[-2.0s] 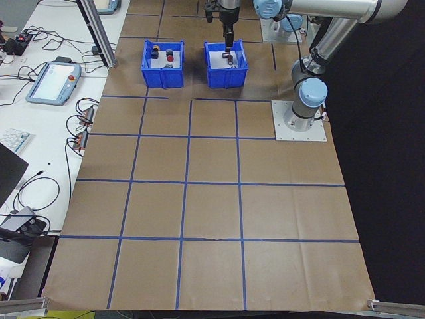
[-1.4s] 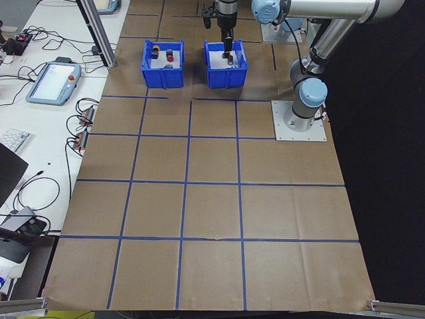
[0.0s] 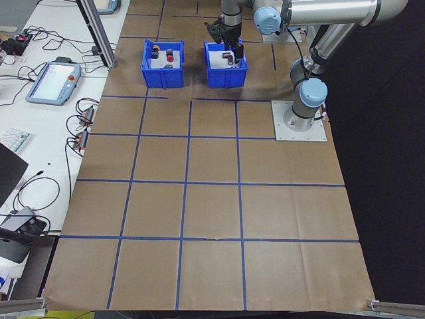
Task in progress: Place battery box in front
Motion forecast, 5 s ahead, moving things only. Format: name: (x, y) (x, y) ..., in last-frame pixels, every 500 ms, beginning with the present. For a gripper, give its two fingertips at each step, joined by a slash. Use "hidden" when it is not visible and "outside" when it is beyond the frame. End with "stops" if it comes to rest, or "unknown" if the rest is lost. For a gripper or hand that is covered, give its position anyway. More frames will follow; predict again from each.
blue bin with push buttons: (163, 64) (163, 64) (163, 64) (163, 64) (163, 64) (163, 64) (162, 63) (160, 59) (158, 55) (155, 43) (151, 18)
blue bin with dark batteries: (225, 64) (225, 64) (225, 64) (225, 64) (225, 64) (225, 64) (225, 65) (225, 65) (224, 65) (220, 65) (211, 64)
robot's left gripper: (235, 63)/(227, 51) (249, 62)/(232, 58) (254, 55)/(237, 56) (253, 57)/(236, 57) (254, 59)/(238, 60) (255, 60)/(239, 61) (252, 59)/(239, 61) (245, 59)/(242, 59) (240, 54)/(240, 54) (238, 56)/(238, 56) (228, 57)/(228, 57)
robot's right gripper: outside (183, 14)/(175, 6) (177, 35)/(163, 30) (183, 44)/(167, 42) (189, 48)/(172, 49) (187, 57)/(171, 56) (188, 60)/(174, 60) (182, 62)/(181, 62) (180, 59)/(180, 59) (172, 42)/(172, 42) (165, 12)/(165, 12)

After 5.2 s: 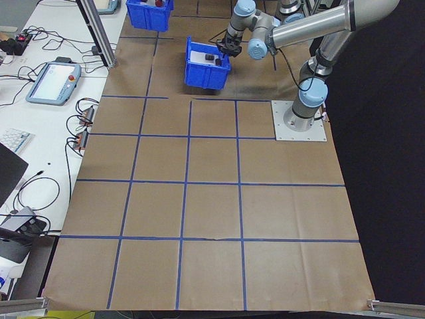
blue bin with push buttons: (150, 8) (168, 6) (187, 5) (194, 3) (196, 2) (196, 1) (195, 1) (202, 6) (213, 13) (217, 20) (222, 27)
blue bin with dark batteries: (207, 64) (192, 64) (176, 63) (169, 60) (164, 56) (163, 54) (164, 57) stops
robot's left gripper: (223, 58)/(223, 58) (206, 61)/(206, 61) (191, 57)/(191, 57) (184, 49)/(184, 49) (185, 48)/(178, 46) (191, 48)/(175, 43) (192, 40)/(177, 34) (206, 43)/(192, 33) (211, 49)/(209, 35) (213, 52)/(217, 40) (215, 54)/(218, 41)
robot's right gripper: (169, 4)/(169, 4) outside outside outside outside outside outside outside (227, 4)/(227, 4) (234, 12)/(234, 12) (239, 18)/(239, 18)

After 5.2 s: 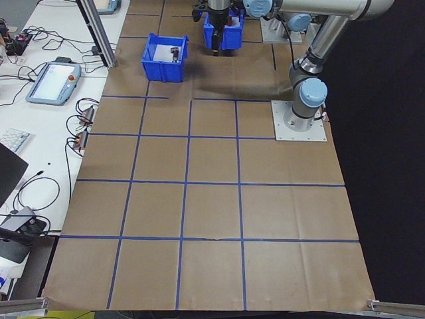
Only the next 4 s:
blue bin with push buttons: (223, 29) (226, 45) (228, 53) stops
robot's right gripper: (240, 22)/(240, 22) (242, 38)/(242, 38) (251, 46)/(235, 45) (251, 44)/(235, 43) (252, 30)/(236, 27) (239, 6)/(226, 1) outside outside outside

